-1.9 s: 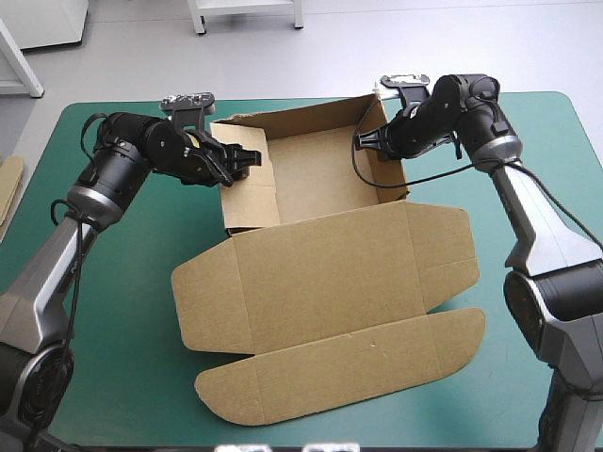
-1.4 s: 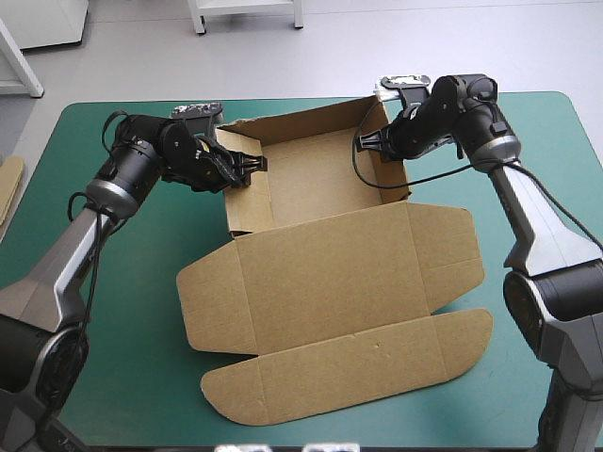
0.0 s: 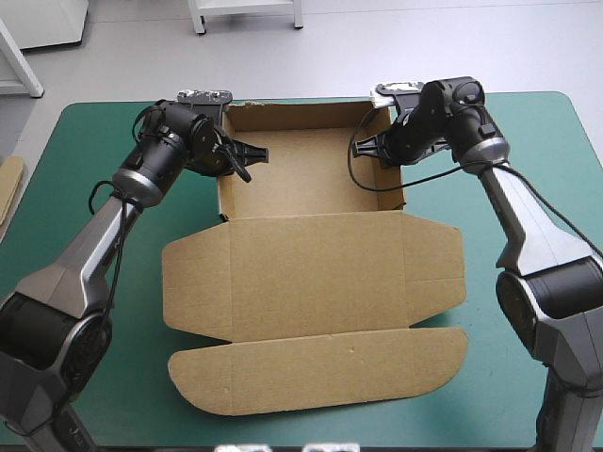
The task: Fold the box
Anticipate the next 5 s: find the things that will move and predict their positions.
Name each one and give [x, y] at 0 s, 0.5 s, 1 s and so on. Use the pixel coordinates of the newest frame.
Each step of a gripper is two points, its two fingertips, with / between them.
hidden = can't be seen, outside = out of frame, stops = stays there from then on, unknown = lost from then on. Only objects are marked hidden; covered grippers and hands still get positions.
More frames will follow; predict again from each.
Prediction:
brown cardboard box: [314, 264] [307, 273] [311, 280] stops
left gripper: [232, 175]/[225, 173] [230, 186]/[223, 184] [234, 197]/[226, 194] [239, 203]/[225, 198] [256, 193]/[224, 190] [258, 170]/[227, 167] [256, 151]/[230, 142] [249, 169]/[232, 149] [212, 220]/[175, 209] [196, 242]/[155, 231] [185, 258]/[143, 245]
right gripper: [384, 167]/[391, 165] [379, 180]/[385, 178] [377, 190]/[384, 188] [374, 195]/[388, 192] [358, 183]/[390, 179] [362, 171]/[394, 166] [367, 156]/[399, 151] [377, 147]/[408, 141] [392, 176]/[423, 168] [387, 180]/[418, 174] [377, 180]/[408, 176]

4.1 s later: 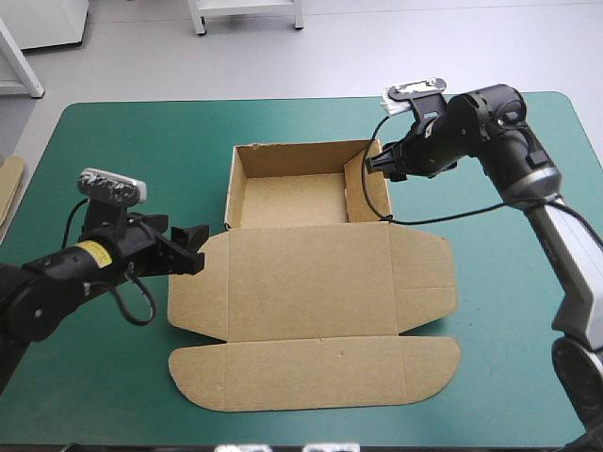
brown cardboard box: [312, 282] [312, 282] [312, 282] [312, 282] [328, 280] [369, 273] [410, 265] [452, 260] [494, 257] [520, 256] [519, 254]
left gripper: [206, 228]/[166, 218] [195, 244]/[153, 233] [183, 260]/[141, 248] [179, 277]/[137, 265] [178, 286]/[137, 276] stops
right gripper: [395, 181]/[426, 172] [385, 180]/[416, 174] [376, 180]/[407, 177] [371, 188]/[400, 185] [387, 194]/[412, 192] [432, 195]/[450, 193] [477, 196]/[488, 194] outside outside outside outside

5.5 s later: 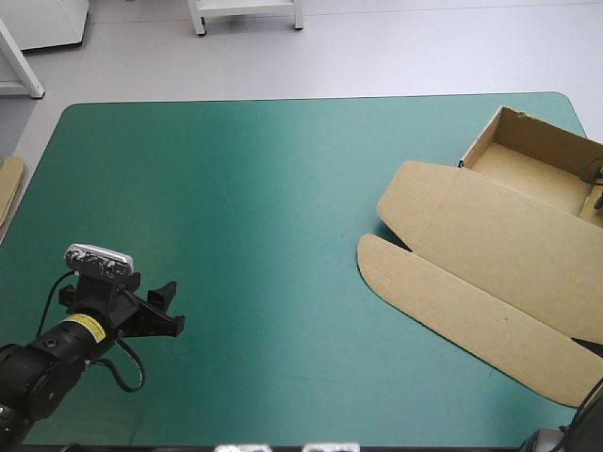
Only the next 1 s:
left gripper: [174, 282]/[139, 274] [168, 284]/[133, 275] [163, 286]/[126, 276]
right gripper: [596, 208]/[601, 211] [530, 215]/[542, 212] [463, 223]/[480, 212]

